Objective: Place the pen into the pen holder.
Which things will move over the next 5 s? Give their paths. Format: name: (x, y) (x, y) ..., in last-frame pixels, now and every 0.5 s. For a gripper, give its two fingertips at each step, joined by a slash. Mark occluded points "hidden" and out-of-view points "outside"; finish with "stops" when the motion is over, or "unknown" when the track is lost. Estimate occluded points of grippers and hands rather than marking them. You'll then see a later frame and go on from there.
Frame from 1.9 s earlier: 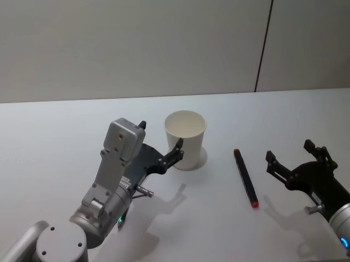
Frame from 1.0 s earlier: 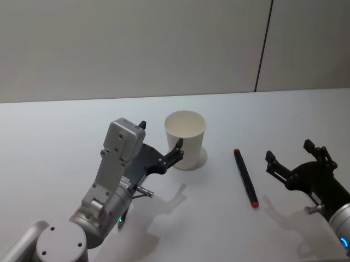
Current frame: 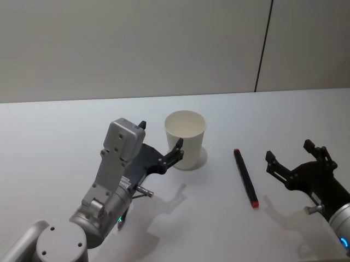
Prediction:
black marker with red ends: (246, 178) (246, 178) (246, 178) (246, 178) (246, 178) (246, 178) (246, 178) (244, 178) (242, 180) (244, 176) (237, 155)
robot's right gripper: (269, 156)/(305, 144) (267, 155)/(303, 145) (264, 148)/(299, 143) (255, 147)/(290, 146) (236, 153)/(271, 152) (224, 158)/(258, 158) (220, 162)/(252, 162) (224, 162)/(243, 162) (235, 167)/(241, 167) (237, 161)/(243, 161) (231, 138)/(237, 138)

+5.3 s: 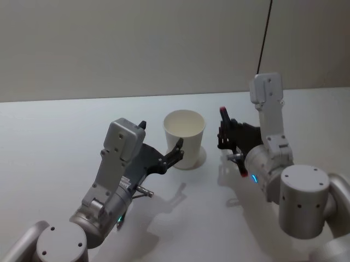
black marker with red ends: (234, 142) (218, 120) (201, 99) (189, 82) (186, 75) (183, 87) (184, 113) (185, 139) stops
robot's right gripper: (224, 125)/(230, 123) (207, 104)/(213, 101) (184, 85)/(190, 80) (173, 67)/(179, 62) (173, 61)/(178, 56) (165, 67)/(170, 62) (151, 82)/(165, 68) (142, 92)/(168, 67) (146, 90)/(174, 63) (168, 75)/(201, 51) (202, 71)/(238, 53)

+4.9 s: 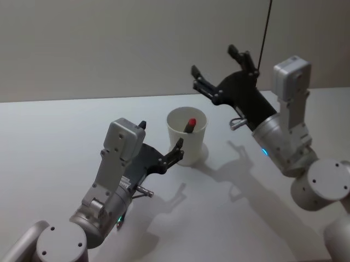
robot's left gripper: (144, 126)/(178, 143) (144, 126)/(178, 143) (144, 126)/(178, 143) (136, 134)/(171, 150) (120, 153)/(156, 166) (114, 172)/(149, 186) (111, 188)/(145, 202) (108, 194)/(139, 206) (110, 199)/(131, 205) (108, 204)/(126, 209) (110, 206)/(124, 210)
robot's right gripper: (194, 70)/(230, 50) (232, 81)/(269, 69) (249, 91)/(285, 83) (254, 94)/(290, 87) stops

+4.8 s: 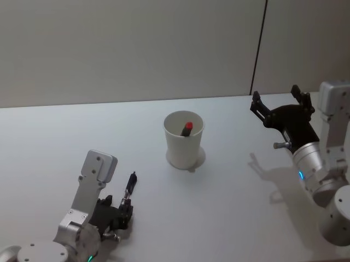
black and silver pen: (125, 201) (127, 200) (129, 199) (129, 192) (122, 164) (112, 133) (120, 105) (140, 89) (172, 88) (209, 103) (227, 112)
robot's left gripper: (108, 205)/(124, 210) (115, 207)/(125, 210) (121, 208)/(127, 210) (122, 202)/(128, 204) (114, 174)/(120, 175) (106, 143)/(112, 144) (114, 118)/(120, 119) (133, 103)/(139, 105) (163, 100)/(168, 104) (197, 112)/(201, 119) (213, 123)/(215, 131)

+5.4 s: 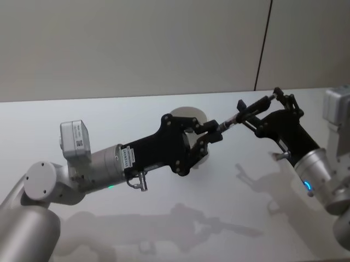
robot's left gripper: (216, 127)/(219, 134) (218, 128)/(220, 136) (218, 129)/(220, 136) (218, 129)/(220, 136) (218, 129)/(220, 137) (218, 129)/(220, 137) (218, 129)/(220, 137) (218, 129)/(220, 137) (218, 129)/(220, 137) (218, 128)/(220, 136) (219, 124)/(223, 141)
robot's right gripper: (240, 105)/(274, 93) (228, 121)/(259, 101) (219, 140)/(245, 113) (221, 155)/(242, 121) (235, 156)/(252, 118) (240, 150)/(255, 112) (234, 143)/(249, 106) (229, 133)/(242, 104) (232, 122)/(237, 111) (233, 119)/(236, 114) (232, 118)/(235, 112)

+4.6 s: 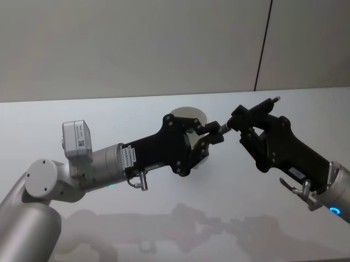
black and silver pen: (241, 120) (239, 119) (239, 118) (242, 115) (245, 107) (247, 95) (241, 84) (225, 77) (209, 79) (196, 84) (193, 85)
robot's left gripper: (218, 128)/(220, 136) (219, 122)/(224, 143) (217, 111)/(227, 154) (215, 108)/(227, 157) stops
robot's right gripper: (233, 119)/(236, 113) (232, 117)/(235, 112) (234, 116)/(236, 110) (236, 113)/(239, 107) (241, 104)/(245, 100) (243, 92)/(248, 89) (237, 79)/(242, 76) (220, 72)/(225, 69) (203, 73)/(208, 70) (191, 79)/(195, 76) (188, 79)/(193, 77)

